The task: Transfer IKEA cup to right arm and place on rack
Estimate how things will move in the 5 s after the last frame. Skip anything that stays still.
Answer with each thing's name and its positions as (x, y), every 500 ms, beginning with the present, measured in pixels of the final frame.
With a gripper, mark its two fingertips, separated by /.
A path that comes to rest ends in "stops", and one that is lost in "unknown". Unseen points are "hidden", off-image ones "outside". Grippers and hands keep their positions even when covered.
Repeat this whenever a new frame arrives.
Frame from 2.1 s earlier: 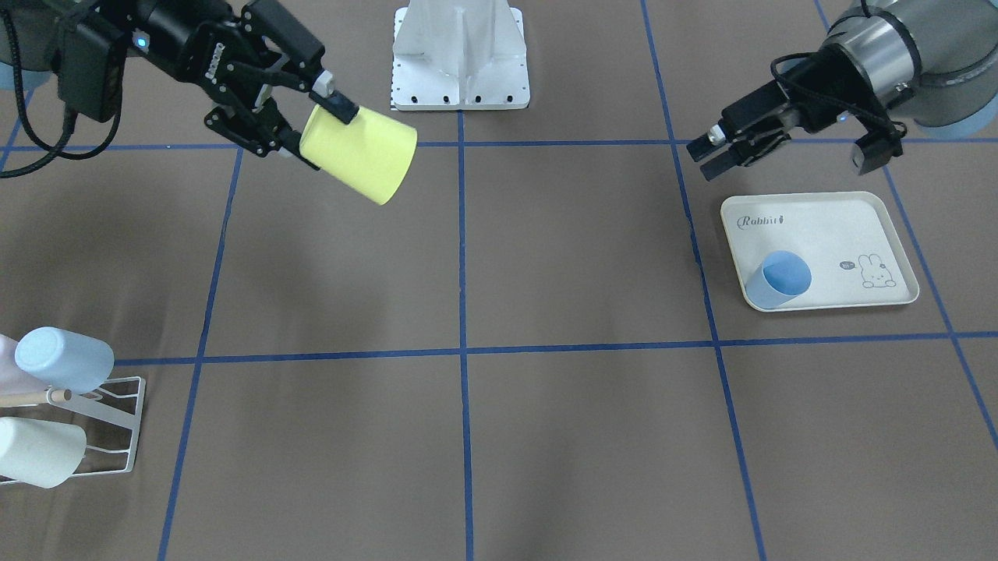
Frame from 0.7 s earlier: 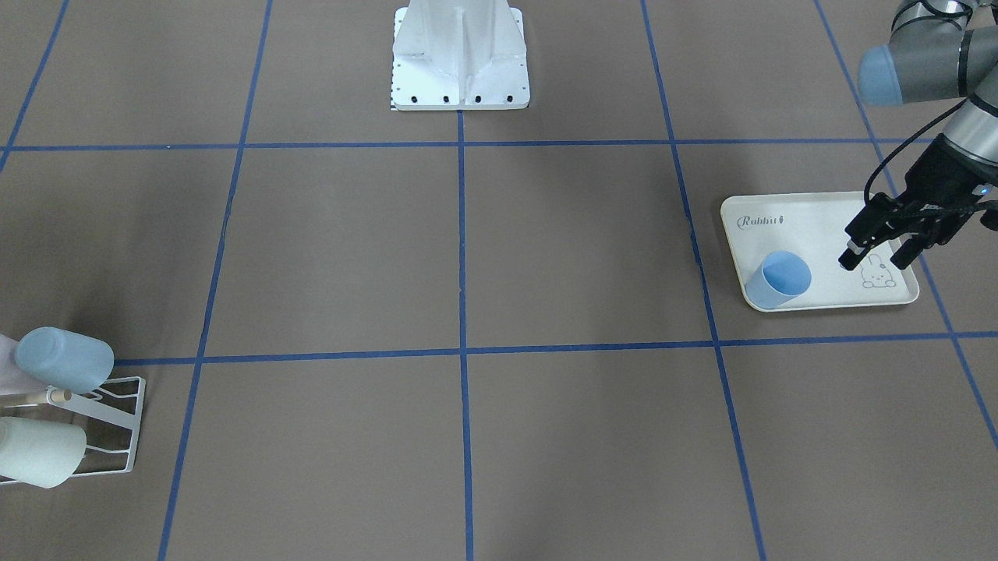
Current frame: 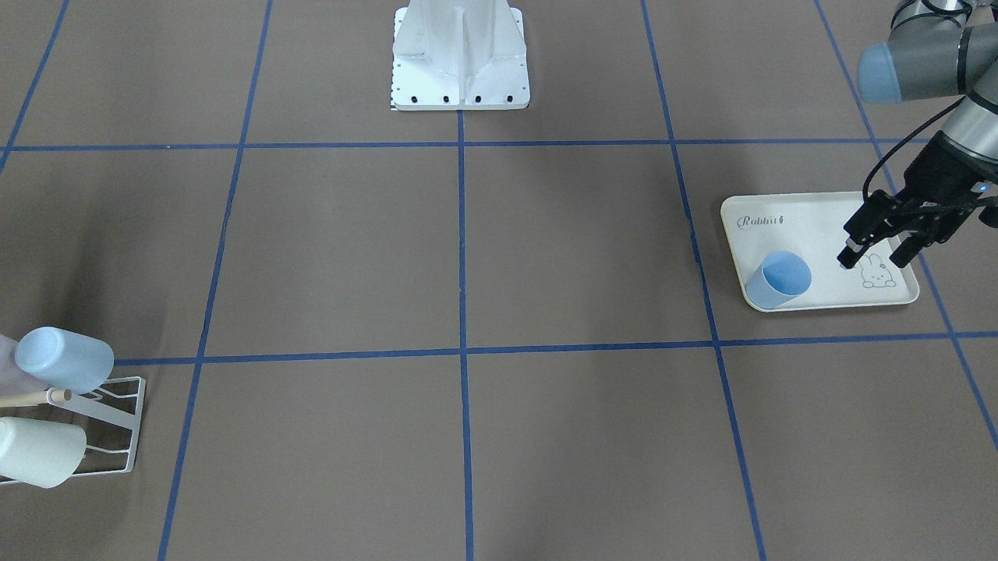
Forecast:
light blue cup: (778, 279) (778, 279) (778, 279) (778, 279) (778, 279) (778, 279) (779, 276) (780, 272) (781, 269) (782, 254) (732, 213)
robot's left gripper: (893, 265)/(844, 264) (894, 258)/(845, 257) (894, 254)/(845, 253) (894, 253)/(845, 252) (897, 253)/(849, 255) (883, 254)/(837, 260) (835, 258)/(795, 263) (812, 266)/(783, 269) (796, 265)/(795, 265) (806, 250)/(805, 250) (761, 216)/(760, 216)
robot's right gripper: outside outside outside outside outside outside outside outside outside (38, 378)/outside (208, 278)/(144, 299)

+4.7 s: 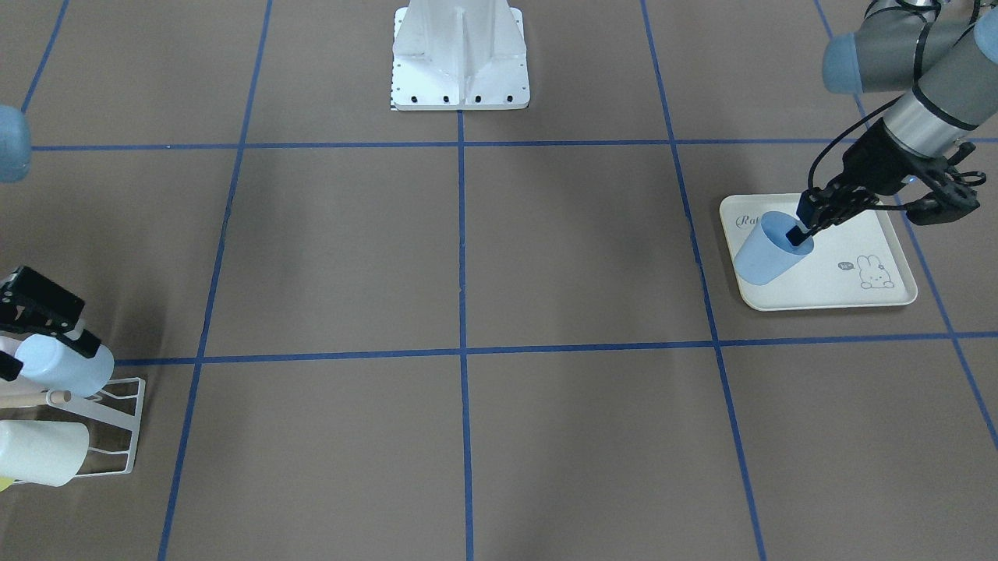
light blue cup: (772, 248) (711, 195) (649, 142) (611, 98) (580, 58) (550, 18) (532, 1) (527, 0) hidden (510, 0) (447, 80)
robot's left gripper: (794, 241)/(793, 242) (736, 198)/(735, 198) (666, 141)/(665, 141) (621, 83)/(621, 82) (578, 17)/(578, 16) outside outside outside outside outside (618, 97)/(636, 72)
robot's right gripper: (94, 351)/(21, 373) (251, 239)/(190, 263) (346, 136)/(306, 178) (409, 44)/(389, 103) outside/(442, 47) outside/(474, 12) outside/(480, 9) outside/(484, 7) outside outside/(489, 0) (444, 32)/(432, 85)

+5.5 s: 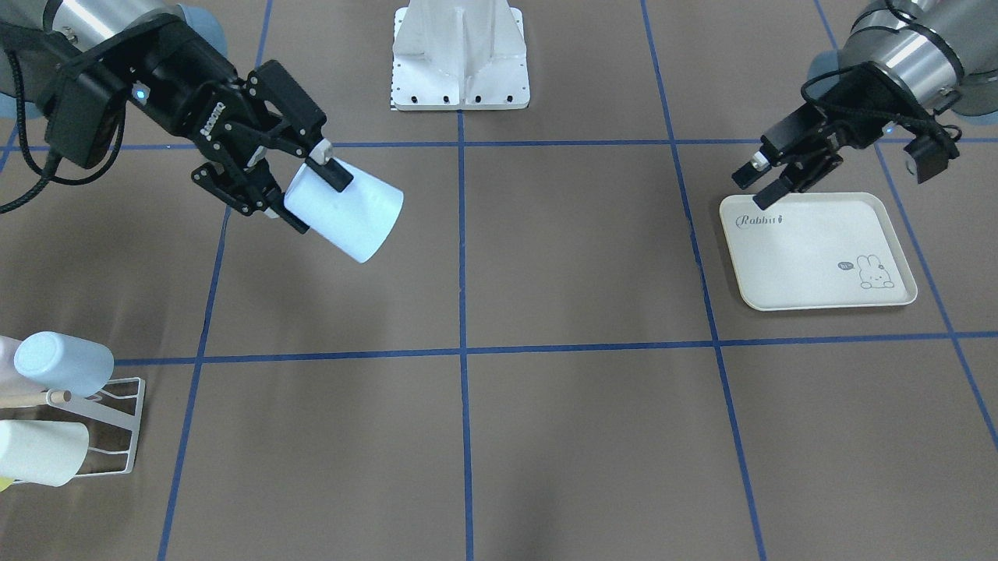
robot's left gripper: (755, 205)/(736, 184) (916, 263)/(862, 248) (992, 267)/(921, 261) (990, 253)/(921, 249) (987, 250)/(920, 247) (988, 249)/(920, 246) (988, 249)/(920, 246) (988, 248)/(920, 245) (987, 247)/(920, 244) (984, 237)/(918, 229) outside/(947, 217)
robot's right gripper: (346, 192)/(313, 228) (195, 341)/(144, 361) (10, 472)/outside outside outside outside outside outside outside outside outside

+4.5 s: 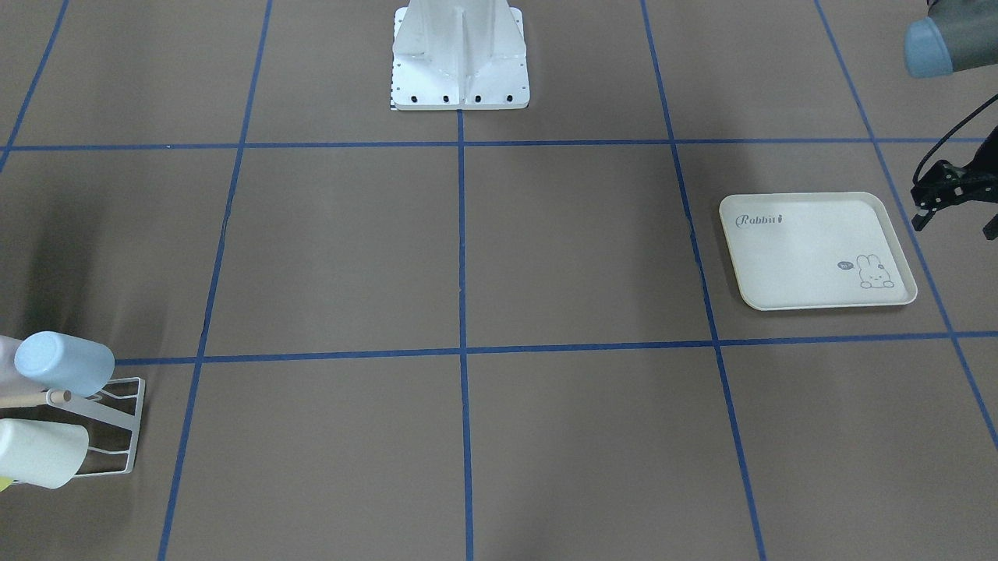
robot's left gripper: (985, 237)/(919, 228) outside/(950, 216) outside/(990, 208) outside outside outside outside outside stops

